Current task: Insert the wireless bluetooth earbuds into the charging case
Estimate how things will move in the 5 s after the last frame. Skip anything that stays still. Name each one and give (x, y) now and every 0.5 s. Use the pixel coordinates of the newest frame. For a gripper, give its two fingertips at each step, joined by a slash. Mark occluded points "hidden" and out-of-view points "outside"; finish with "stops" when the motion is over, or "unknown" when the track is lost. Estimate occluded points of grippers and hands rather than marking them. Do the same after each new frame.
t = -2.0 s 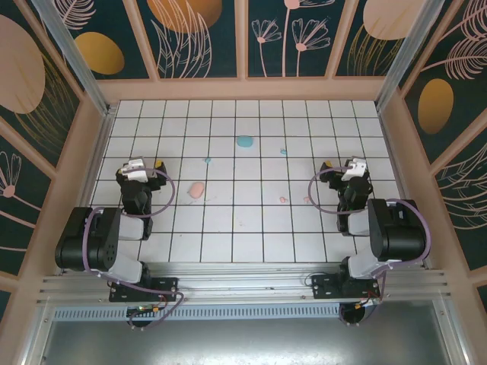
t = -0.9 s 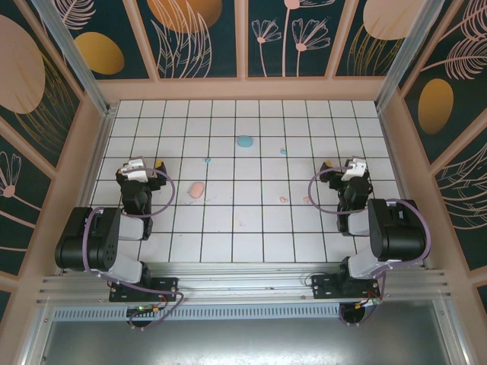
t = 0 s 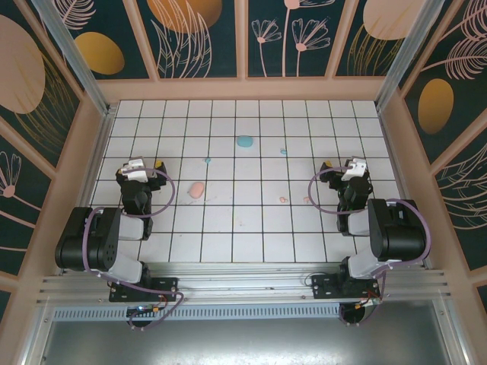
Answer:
pink charging case: (196, 190) (196, 190) (196, 190) hidden hidden hidden hidden (203, 172) (233, 161) (245, 157) (247, 161)
robot's left gripper: (129, 166)/(156, 162) (123, 161)/(150, 154) (158, 174)/(180, 168) (178, 180)/(198, 179) (184, 186)/(203, 187) (189, 188)/(205, 190) (192, 191)/(205, 192) (200, 177)/(207, 179) (230, 160)/(236, 166) (244, 156)/(249, 162) (248, 160)/(253, 167)
robot's right gripper: (329, 162)/(355, 166) (324, 139)/(349, 141) (260, 157)/(281, 151) (258, 165)/(278, 163) (261, 166)/(281, 165) (268, 162)/(287, 164) (278, 159)/(294, 165) (272, 156)/(288, 162) (253, 159)/(265, 162) (255, 157)/(266, 160) (252, 156)/(265, 158)

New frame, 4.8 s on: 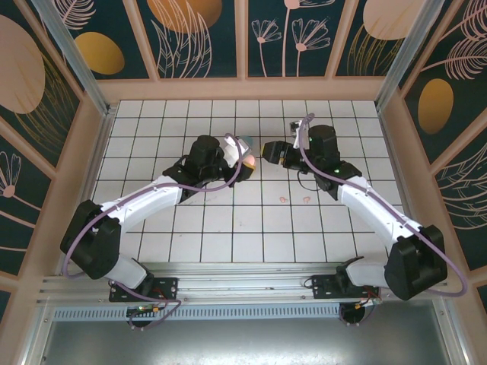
pink charging case: (247, 161) (247, 161) (259, 160) (265, 150) (265, 145) (259, 148) (259, 147) (259, 146) (258, 145) (256, 149) (254, 152)
robot's left gripper: (247, 160)/(252, 166) (247, 161)/(252, 167) (238, 153)/(252, 171) (236, 146)/(252, 167) (246, 143)/(255, 156) (250, 147)/(255, 156) (251, 148)/(256, 158) (253, 147)/(258, 156) (254, 147)/(258, 153) (254, 149)/(258, 155) (249, 151)/(252, 157)
robot's right gripper: (262, 150)/(273, 153) (246, 160)/(255, 163) (261, 156)/(263, 158) (278, 141)/(279, 144) (271, 141)/(271, 145) (263, 144)/(264, 148) (264, 143)/(264, 147) (262, 144)/(262, 148) (262, 142)/(262, 146) (258, 140)/(259, 149) (262, 133)/(269, 145)

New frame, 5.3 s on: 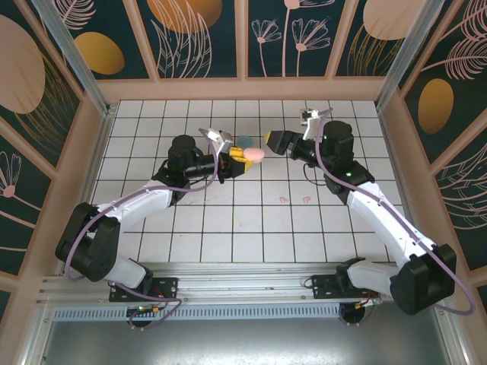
pink charging case: (253, 154) (253, 159) (252, 159) (249, 154) (250, 157) (245, 159) (240, 162) (236, 164) stops
robot's left gripper: (248, 155)/(251, 161) (248, 159)/(250, 165) (246, 159)/(248, 166) (244, 156)/(246, 162) (245, 162)/(247, 168) (238, 160)/(242, 165) (232, 167)/(236, 171) (231, 170)/(235, 174) stops
robot's right gripper: (266, 135)/(279, 137) (256, 164)/(268, 148) (255, 168)/(264, 151) (256, 159)/(266, 146) (259, 148)/(270, 138) (265, 142)/(277, 136) (291, 156)/(301, 158) (302, 182)/(309, 184) (306, 195)/(311, 198) (307, 198)/(312, 200) (303, 195)/(307, 197)

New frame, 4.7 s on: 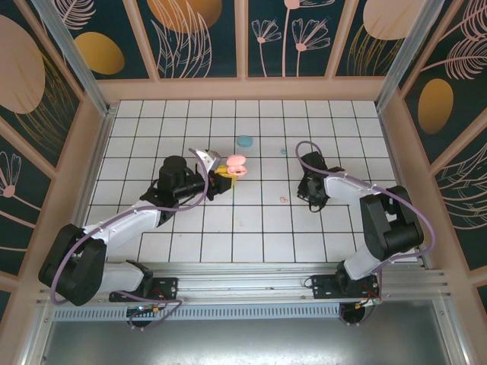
robot's right gripper: (306, 196)/(310, 199) (303, 194)/(305, 195) (289, 175)/(291, 175) (255, 166)/(256, 166) (241, 164)/(242, 163) (244, 164)/(245, 164) (245, 167)/(246, 166) (245, 167)/(246, 167) (245, 166)/(246, 165) (244, 164)/(248, 163) (244, 162)/(250, 161)

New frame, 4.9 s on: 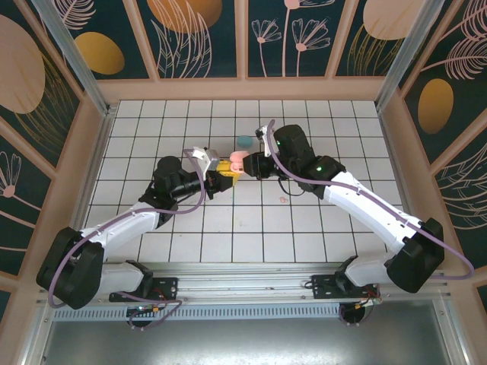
robot's right gripper: (244, 163)/(249, 161) (244, 162)/(250, 160) (245, 161)/(248, 161) (246, 160)/(247, 160) (245, 160)/(247, 160) (245, 160)/(247, 160) (245, 160)/(251, 161) (240, 160)/(247, 160) (248, 152)/(256, 152) (287, 172)/(294, 174) (281, 194)/(285, 194)

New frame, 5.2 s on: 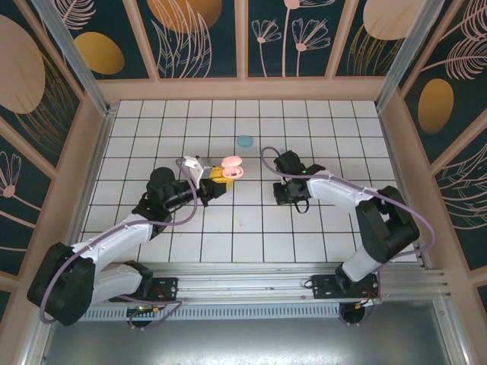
robot's right gripper: (281, 198)/(284, 197) (278, 198)/(284, 197) (279, 198)/(284, 197) (280, 201)/(284, 200) (280, 193)/(282, 193) (281, 172)/(283, 172) (271, 161)/(273, 161) (240, 152)/(241, 152) (224, 162)/(225, 162) stops

